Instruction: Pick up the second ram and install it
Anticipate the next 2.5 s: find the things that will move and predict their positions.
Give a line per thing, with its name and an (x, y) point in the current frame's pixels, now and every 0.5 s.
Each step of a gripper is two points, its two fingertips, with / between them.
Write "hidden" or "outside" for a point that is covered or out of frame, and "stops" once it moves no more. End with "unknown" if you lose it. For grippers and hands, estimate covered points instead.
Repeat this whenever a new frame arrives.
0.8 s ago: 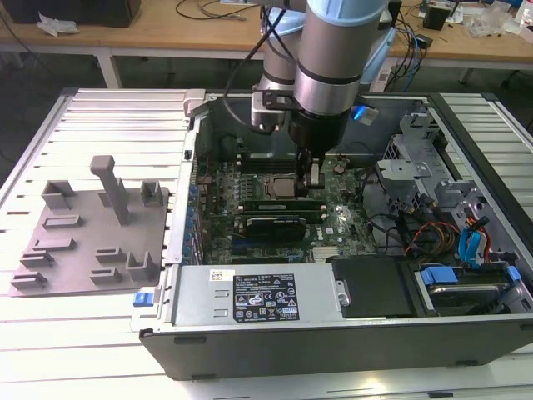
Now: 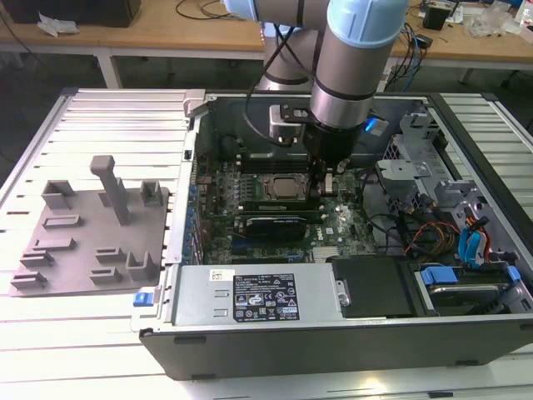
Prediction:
black robot gripper: (327, 198)/(326, 193) (318, 196)/(317, 191) (299, 196)/(299, 191) (275, 198)/(275, 193) stops

